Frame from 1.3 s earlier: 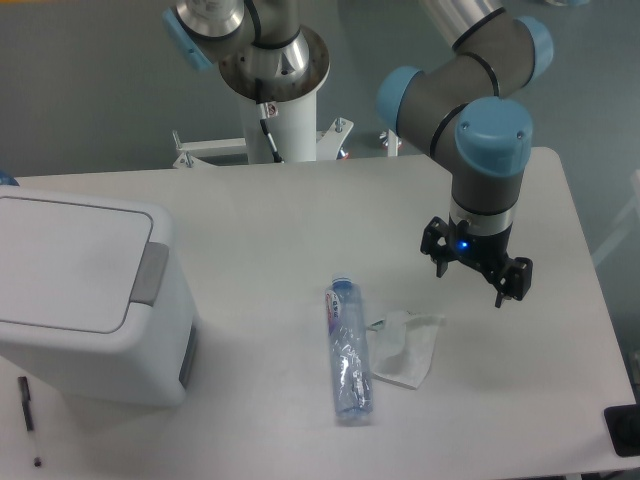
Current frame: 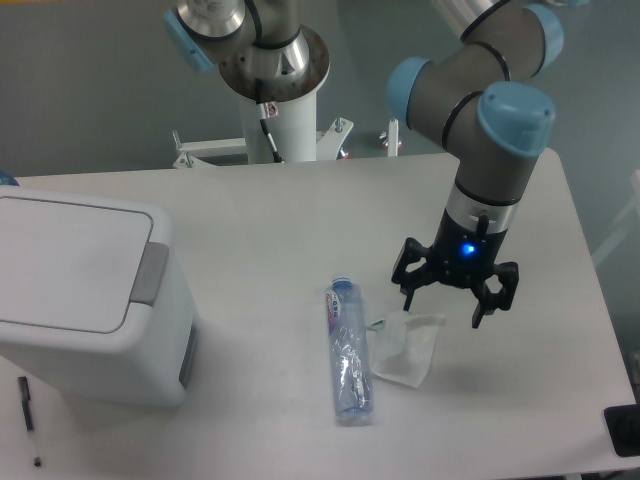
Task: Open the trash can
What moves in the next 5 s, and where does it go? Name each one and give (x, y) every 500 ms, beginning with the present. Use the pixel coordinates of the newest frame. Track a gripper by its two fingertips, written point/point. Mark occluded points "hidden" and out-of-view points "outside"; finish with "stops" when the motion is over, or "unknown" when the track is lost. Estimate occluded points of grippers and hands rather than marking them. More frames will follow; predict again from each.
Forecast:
white trash can lid: (66, 263) (66, 263) (66, 263) (66, 263) (66, 263) (66, 263) (59, 254) (3, 185) hidden hidden hidden
gripper: (470, 323)/(407, 308) (433, 330)/(365, 319) (335, 321)/(260, 303) (265, 293)/(190, 265) (234, 302)/(160, 273) (233, 306)/(162, 278) (232, 309)/(161, 280) (232, 310)/(162, 282) (235, 308)/(162, 280) (301, 313)/(226, 289) (396, 328)/(326, 314)

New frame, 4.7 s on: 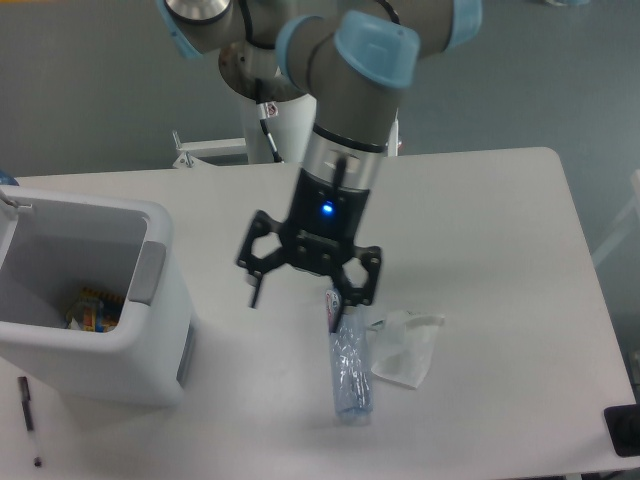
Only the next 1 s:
gripper: (325, 328)/(252, 304) (435, 321)/(366, 309) (482, 316)/(422, 299)

